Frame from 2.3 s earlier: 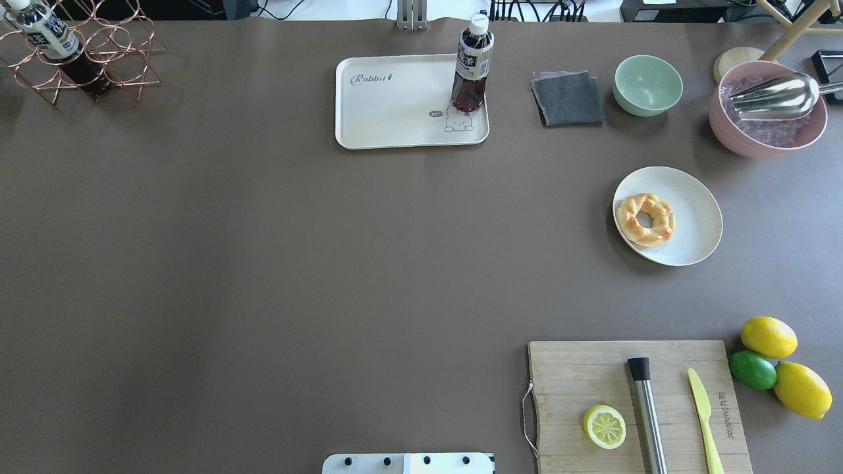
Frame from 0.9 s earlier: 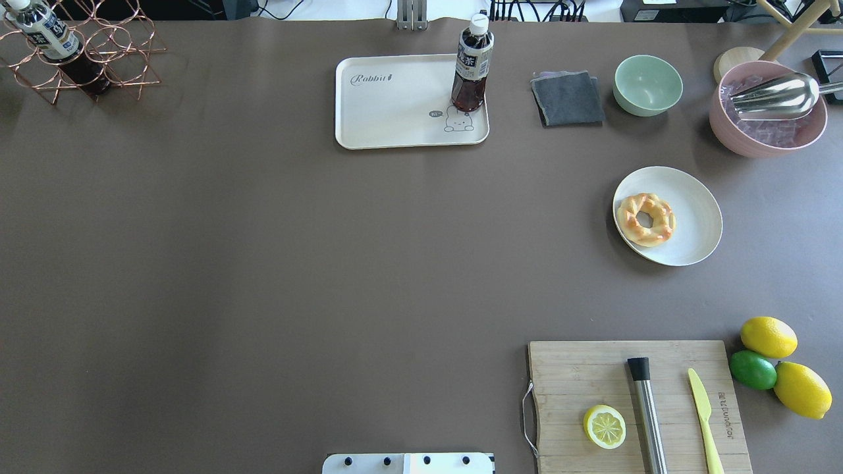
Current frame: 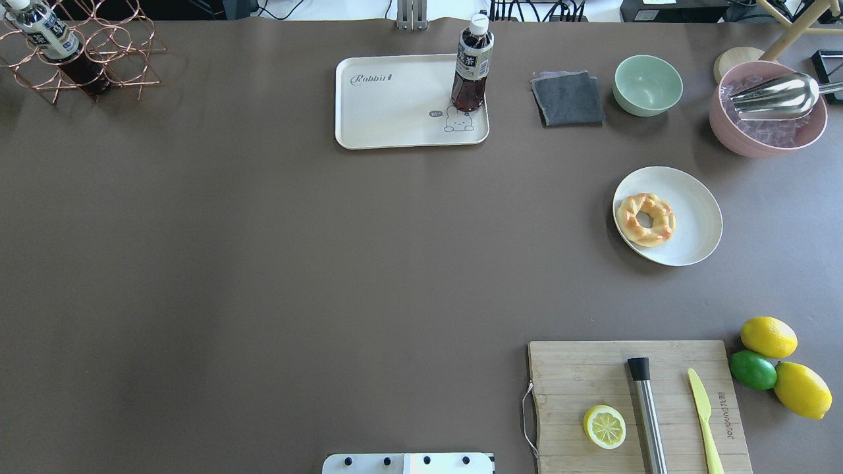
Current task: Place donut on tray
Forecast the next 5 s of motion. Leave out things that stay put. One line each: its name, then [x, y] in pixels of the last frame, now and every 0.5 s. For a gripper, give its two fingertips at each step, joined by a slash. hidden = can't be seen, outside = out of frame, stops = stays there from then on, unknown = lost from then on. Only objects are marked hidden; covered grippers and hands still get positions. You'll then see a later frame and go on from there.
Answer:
white plate: [668, 216] [668, 216] [668, 216] [668, 216] [668, 216] [654, 212] [629, 206] [516, 188] [402, 170] [328, 159] [319, 163]
golden twisted donut: [645, 220] [645, 220] [645, 220] [645, 220] [645, 220] [631, 215] [607, 209] [497, 190] [388, 171] [316, 158] [308, 163]
robot's left gripper: outside outside outside/[33, 95] [11, 97]/[56, 93] [16, 90]/[61, 86] [17, 88]/[62, 84] [20, 85]/[65, 79] [55, 80]/[97, 62] [143, 114]/[184, 91] [202, 149]/[241, 128] [225, 161]/[260, 141]
robot's right gripper: outside [814, 178]/outside [711, 182]/[759, 178] [688, 202]/[726, 201] [684, 209]/[713, 209] [698, 211]/[699, 211] [684, 202]/[685, 202] [599, 171]/[600, 171] [457, 167]/[458, 168] [396, 166]/[398, 166] [387, 171]/[389, 172]

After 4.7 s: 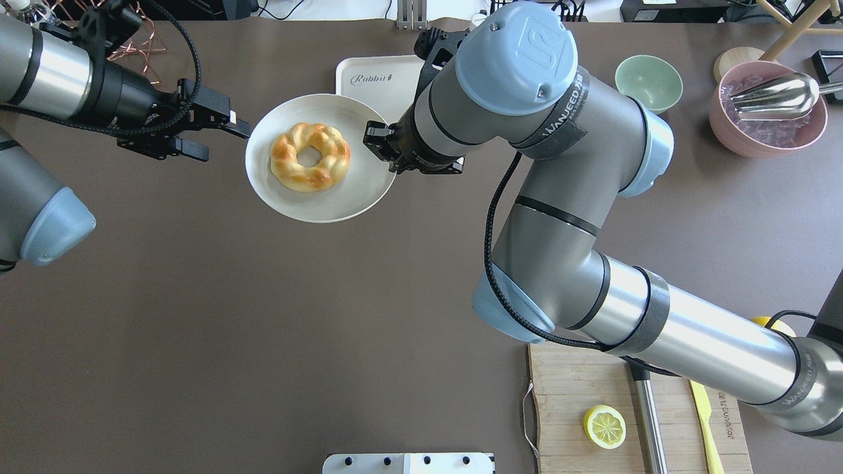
white plate: [321, 158] [318, 167] [317, 169] [316, 168] [315, 165] [317, 160] [314, 153] [317, 135] [328, 110] [340, 85] [354, 76]
golden twisted donut: [310, 157] [307, 167] [307, 167] [305, 166] [304, 164] [305, 159] [303, 153] [308, 135] [318, 111] [329, 87] [344, 79]
robot's left gripper: [218, 157]/[256, 136] [230, 161]/[259, 145] [238, 163]/[258, 153] [241, 164]/[258, 155] [242, 166]/[259, 157] [249, 165]/[254, 162] [250, 163]/[252, 162] [247, 160]/[248, 159] [245, 149]/[247, 148] [280, 109]/[281, 108] [302, 79]/[304, 78]
robot's right gripper: [390, 167]/[392, 167] [389, 174]/[390, 175] [388, 175]/[389, 176] [387, 174]/[389, 174] [387, 171]/[389, 171] [389, 167]/[390, 167] [381, 159]/[395, 164] [355, 143]/[415, 160] [365, 129]/[429, 150] [411, 122]/[474, 143] [428, 119]/[491, 139]

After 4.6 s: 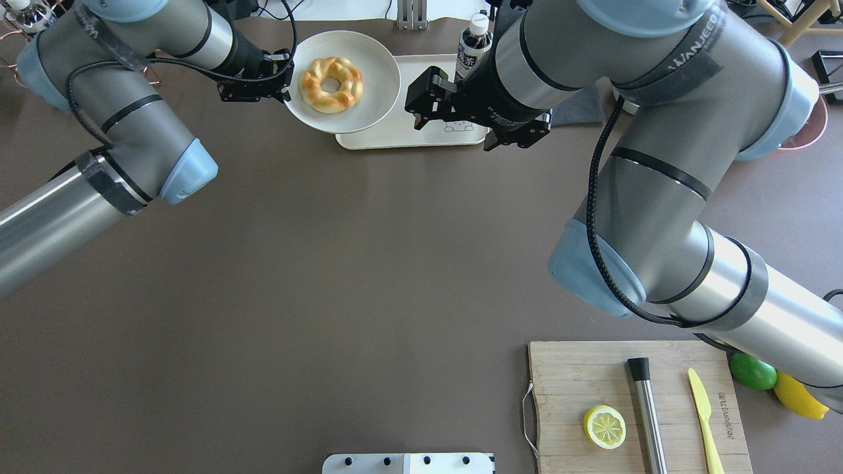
white plate: [341, 82] [356, 75] [371, 68] [388, 86] stops
golden twisted donut: [331, 84] [346, 78] [361, 72] [381, 90] stops
robot's left gripper: [283, 103]/[285, 102] [304, 77]/[306, 76] [326, 83]/[328, 82] [343, 98]/[345, 97] [332, 94]/[356, 85] [248, 72]/[294, 61] [109, 32]/[163, 31] outside outside outside outside
robot's right gripper: [416, 123]/[479, 143] [429, 118]/[492, 138] [443, 129]/[505, 142] [458, 139]/[518, 149] [501, 130]/[559, 136] [641, 103]/[695, 100] [821, 126]/outside outside outside outside outside

